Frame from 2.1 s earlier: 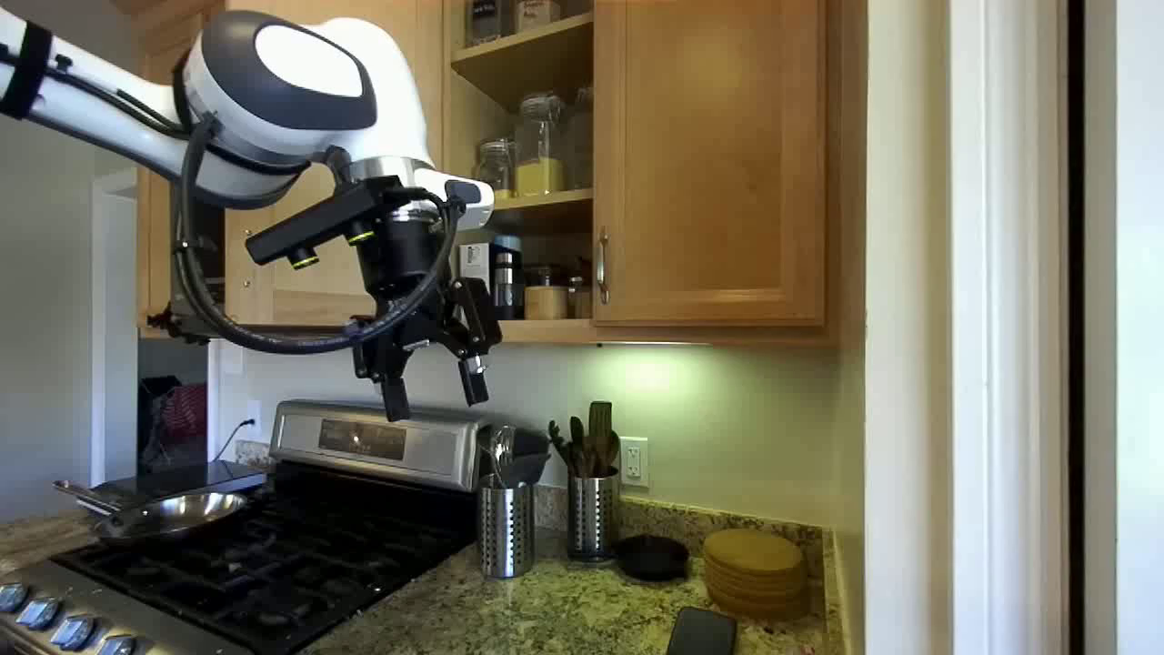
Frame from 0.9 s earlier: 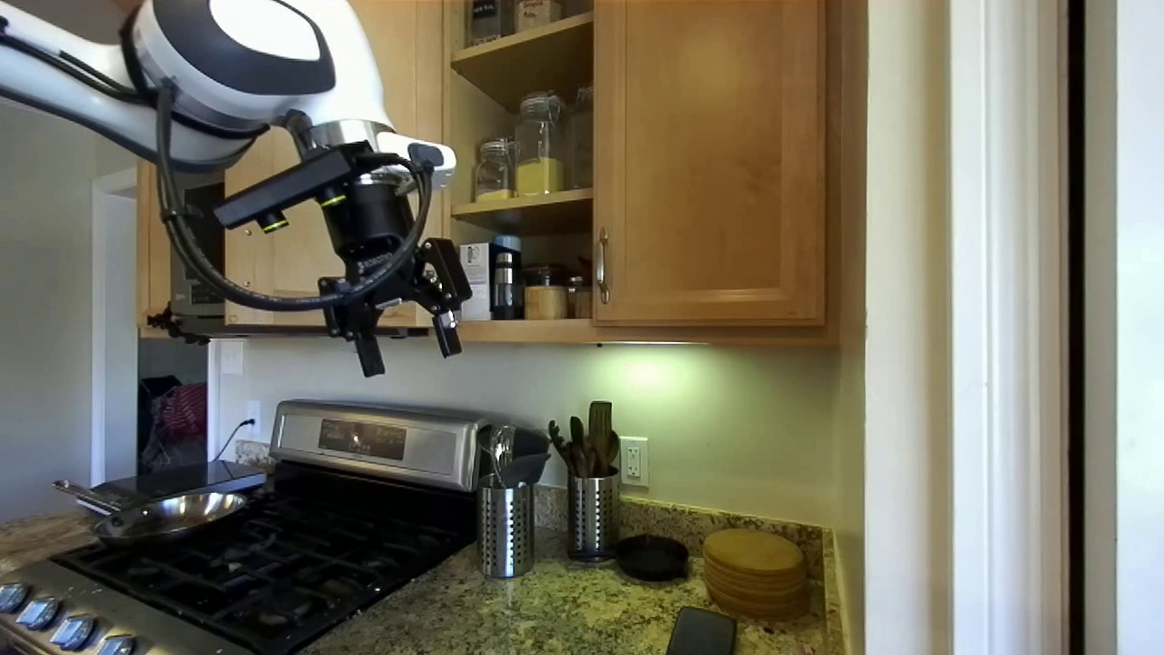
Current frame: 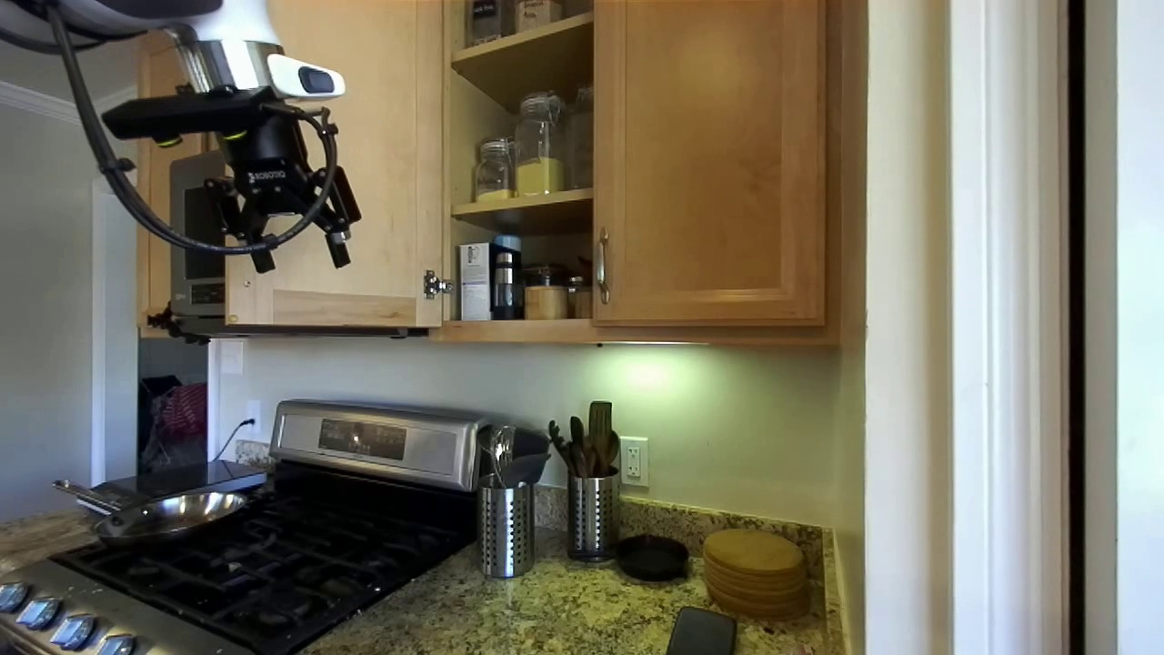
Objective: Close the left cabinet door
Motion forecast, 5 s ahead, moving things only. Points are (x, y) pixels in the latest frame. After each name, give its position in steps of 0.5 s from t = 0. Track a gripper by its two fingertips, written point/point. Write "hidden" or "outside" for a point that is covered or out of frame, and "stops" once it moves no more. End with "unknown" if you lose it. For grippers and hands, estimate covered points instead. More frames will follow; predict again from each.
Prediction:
gripper: (342, 265)/(272, 270) (299, 258)/(226, 262) (298, 259)/(226, 262) (254, 240)/(180, 245) (234, 233)/(167, 238) (232, 248)/(168, 251) (243, 240)/(181, 245) (272, 252)/(216, 262) (282, 258)/(228, 268) (304, 255)/(254, 269) (339, 246)/(290, 265)

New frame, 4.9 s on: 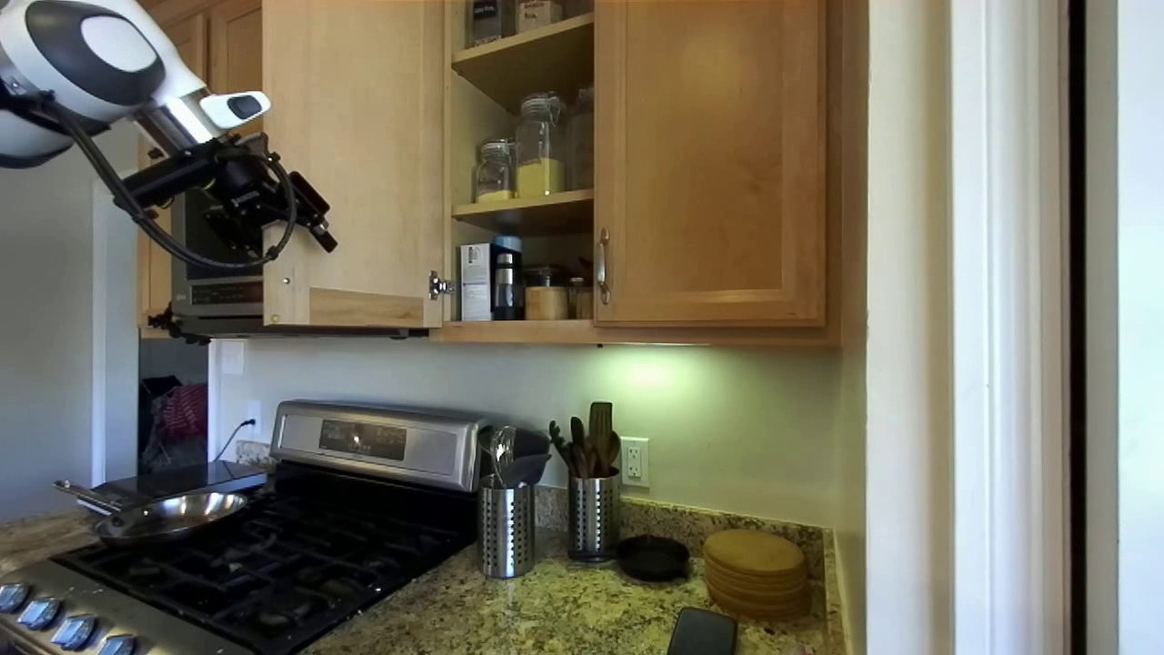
wooden cabinet door with metal handle: (353, 160) (370, 160) (371, 160) (367, 160) (366, 160) (383, 160) (400, 160) (421, 160) (451, 160) (482, 160) (487, 160)
gripper: (332, 248)/(284, 266) (365, 250)/(301, 259) (367, 222)/(286, 223) (287, 228)/(199, 229) (270, 213)/(199, 224) (320, 200)/(260, 219) (359, 193)/(302, 218) (394, 214)/(343, 237) (448, 219)/(404, 250) (457, 238)/(413, 265) (395, 242)/(341, 262)

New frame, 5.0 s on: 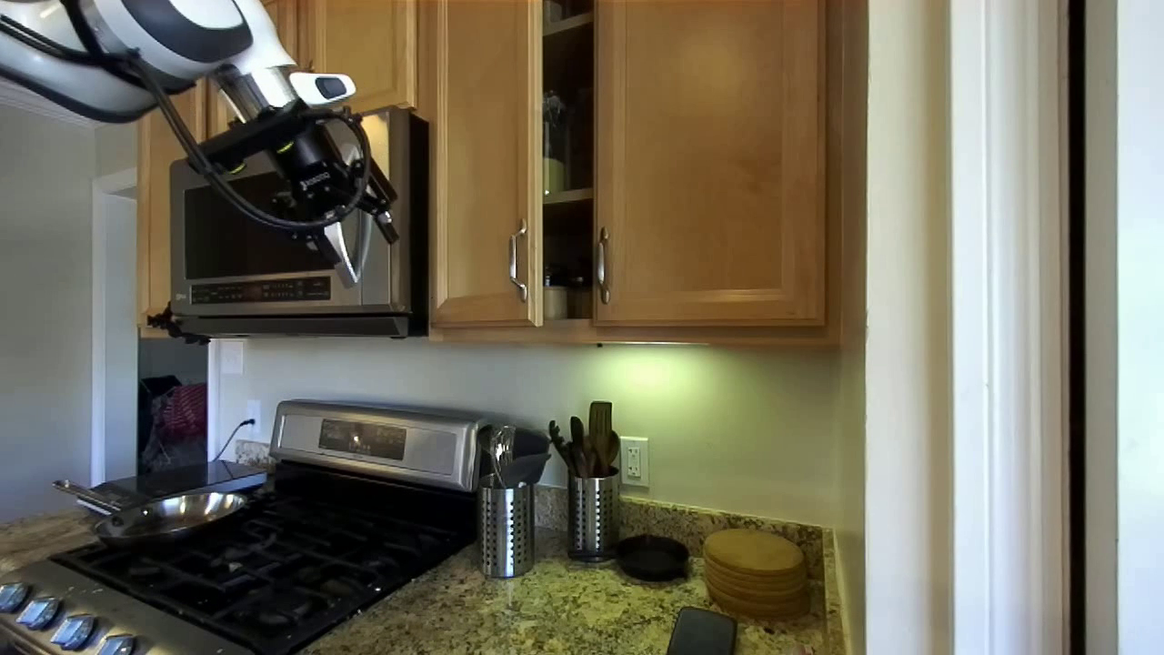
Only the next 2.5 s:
gripper: (395, 242)/(341, 262) (359, 294)/(298, 314) (361, 346)/(298, 363) (353, 390)/(289, 400) (350, 415)/(288, 418) (350, 415)/(288, 418)

